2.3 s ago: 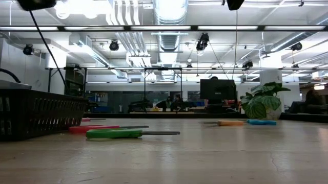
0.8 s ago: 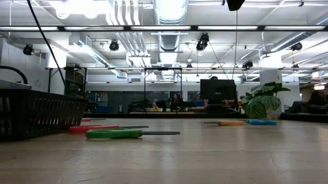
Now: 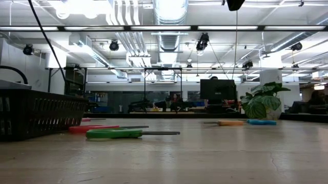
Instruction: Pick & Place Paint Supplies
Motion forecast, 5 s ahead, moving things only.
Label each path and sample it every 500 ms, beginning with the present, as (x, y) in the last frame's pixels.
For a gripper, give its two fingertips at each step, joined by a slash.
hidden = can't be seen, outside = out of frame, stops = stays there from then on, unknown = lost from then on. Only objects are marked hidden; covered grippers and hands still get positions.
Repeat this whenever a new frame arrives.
robot's left gripper: outside outside outside outside outside (62, 39)/(60, 30) (76, 61)/(79, 58) (62, 85)/(65, 84) (61, 98)/(63, 98) (72, 99)/(74, 99) (71, 108)/(72, 109)

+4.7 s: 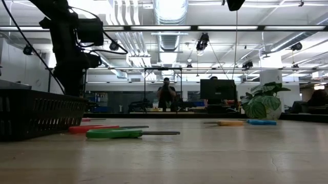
pink scissors: (91, 120) (91, 120) (91, 120) (93, 120) (95, 120) (97, 117) (98, 110) (97, 100) (79, 87) (47, 66) (22, 64)
robot's left gripper: (75, 99)/(77, 99) (70, 115)/(71, 118) (75, 120)/(76, 122) (83, 122)/(86, 122) (86, 122)/(88, 122) (86, 122)/(86, 122) (87, 120)/(87, 120) (96, 100)/(96, 100) (86, 80)/(86, 80) (50, 54)/(50, 54) (25, 49)/(25, 49)

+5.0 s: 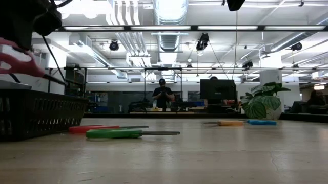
pink scissors: (22, 64) (19, 80) hidden hidden hidden hidden (22, 128) stops
robot's left gripper: (25, 49)/(25, 49) (14, 74)/(14, 74) (21, 92)/(21, 92) (12, 101)/(12, 101) (8, 102)/(17, 97) (2, 87)/(13, 80) (67, 54)/(71, 45) (78, 92)/(78, 88) (94, 115)/(94, 115) (91, 127)/(90, 128) (91, 130)/(90, 131)

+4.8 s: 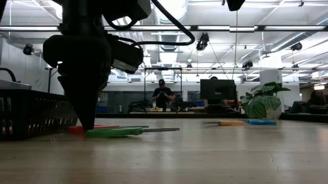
red scissors: (102, 128) (104, 127) (109, 127) (122, 125) (127, 124) (129, 124) (130, 124) (129, 124) (129, 124) (129, 111) (125, 92)
green scissors: (126, 132) (127, 131) (128, 132) (147, 129) (153, 128) stops
robot's left gripper: (90, 129)/(89, 131) (92, 130)/(92, 130) (96, 130)/(96, 130) (117, 127)/(117, 127) (129, 124)/(129, 124) (131, 124)/(131, 124) (128, 125)/(133, 124) (128, 125)/(132, 125) (128, 128)/(128, 128) (132, 119)/(132, 119) (128, 90)/(128, 90)

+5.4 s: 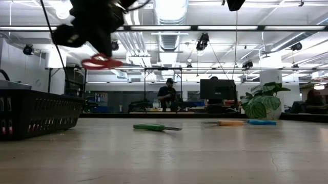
red scissors: (106, 63) (56, 54) (27, 65) (21, 89) (15, 113) (16, 120) (16, 125) stops
robot's left gripper: (110, 59)/(110, 59) (63, 50)/(63, 50) (45, 59)/(45, 59) (33, 95)/(33, 95) (25, 103)/(25, 103) (22, 102)/(31, 100) (25, 95)/(38, 90) (82, 64)/(90, 58) (126, 80)/(131, 76) (137, 106)/(142, 104) (135, 118)/(140, 118)

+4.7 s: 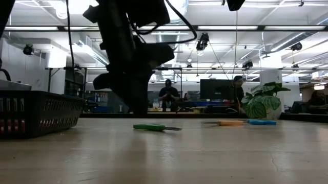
green scissors: (154, 127) (154, 127) (154, 127) (153, 128) (140, 129) (132, 130) (134, 129) stops
robot's left gripper: (139, 113)/(144, 111) (136, 118)/(141, 118) (134, 127)/(139, 126) (133, 128)/(137, 128) (124, 130)/(128, 129) (116, 122)/(120, 121) (119, 121)/(123, 120) (123, 127)/(128, 127) (121, 129)/(125, 128) stops

